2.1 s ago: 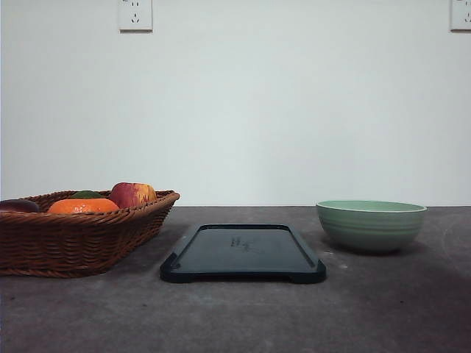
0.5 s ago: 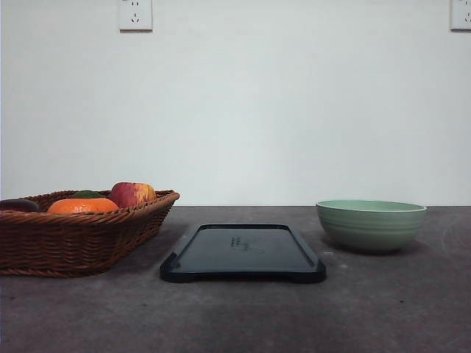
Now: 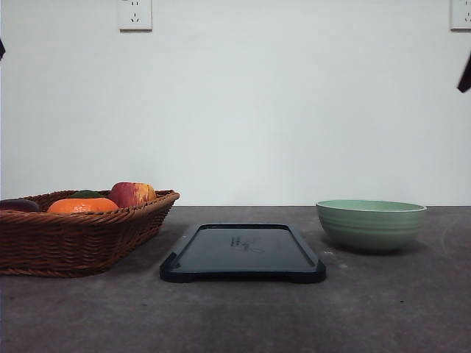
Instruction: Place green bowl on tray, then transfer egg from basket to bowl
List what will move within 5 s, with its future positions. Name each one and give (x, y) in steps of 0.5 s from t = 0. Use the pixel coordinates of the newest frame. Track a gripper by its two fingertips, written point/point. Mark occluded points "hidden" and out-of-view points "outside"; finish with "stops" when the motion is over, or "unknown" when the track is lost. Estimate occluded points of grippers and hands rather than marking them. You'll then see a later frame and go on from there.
green bowl: (371, 225) (371, 225) (371, 225) (371, 225) (374, 222) (351, 188) (276, 149) (242, 189) (238, 218) (237, 224) (237, 224)
robot's right gripper: (447, 87)/outside (447, 107)/outside (416, 155)/(441, 160) (406, 198)/(429, 201) (416, 220)/(416, 220) (394, 168)/(394, 168) (298, 134)/(298, 134) (276, 192)/(276, 192) (276, 214)/(279, 214) (276, 186)/(289, 189) (284, 152)/(296, 155)

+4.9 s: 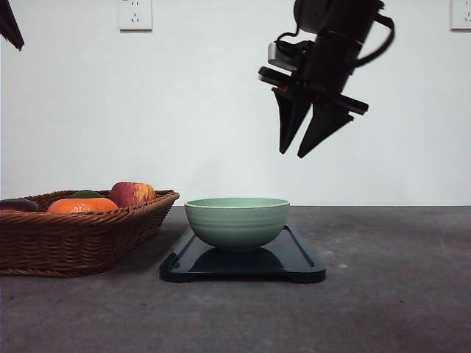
brown egg: hidden hidden hidden hidden hidden hidden hidden hidden (98, 170) (165, 122) (219, 128)
robot's left gripper: outside/(18, 48) outside/(19, 49) (32, 102)/(62, 90) (80, 137)/(108, 131) (80, 205)/(114, 200) (75, 226)/(110, 223) (85, 228)/(101, 227) (87, 228)/(100, 226) (91, 164)/(104, 162) (169, 114)/(181, 108) (228, 135)/(239, 130)
robot's right gripper: (279, 151)/(291, 155) (325, 149)/(338, 153) (385, 113)/(397, 118) (400, 120)/(413, 125) (400, 120)/(413, 125) (400, 120)/(412, 125) (400, 120)/(413, 125) (400, 120)/(413, 125) (400, 119)/(413, 124) (397, 116)/(410, 121) (397, 116)/(410, 121)

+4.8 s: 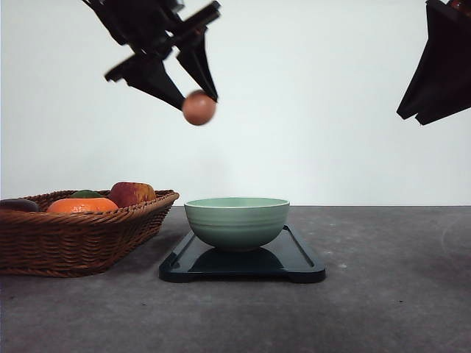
brown egg: (199, 107) (249, 158) (240, 213) hidden hidden hidden hidden hidden hidden hidden hidden
robot's left gripper: (207, 113)/(218, 107) (253, 159)/(264, 154) (244, 215)/(256, 213) (241, 224)/(253, 222) (244, 226)/(265, 224) (234, 196)/(256, 193) (173, 129)/(195, 123) (108, 114)/(132, 104) (26, 130)/(52, 120) (25, 135)/(25, 135) outside
robot's right gripper: (397, 116)/(410, 121) (397, 116)/(410, 121) (397, 116)/(410, 121) (397, 116)/(410, 121) (397, 116)/(410, 121) (397, 116)/(410, 121) (398, 117)/(410, 122) (395, 116)/(408, 122) (393, 115)/(406, 121) (394, 113)/(395, 114) (394, 113)/(395, 114)

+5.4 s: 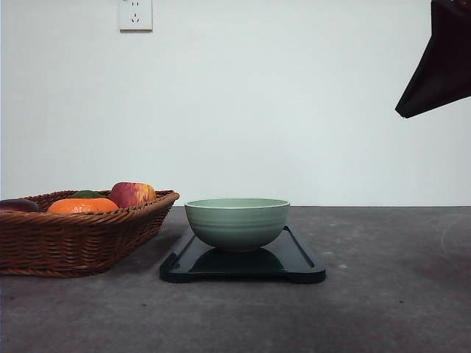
robot's right gripper: (394, 113)/(395, 114) (394, 113)/(395, 114) (394, 113)/(395, 114) (402, 94)/(403, 94) outside outside outside stops

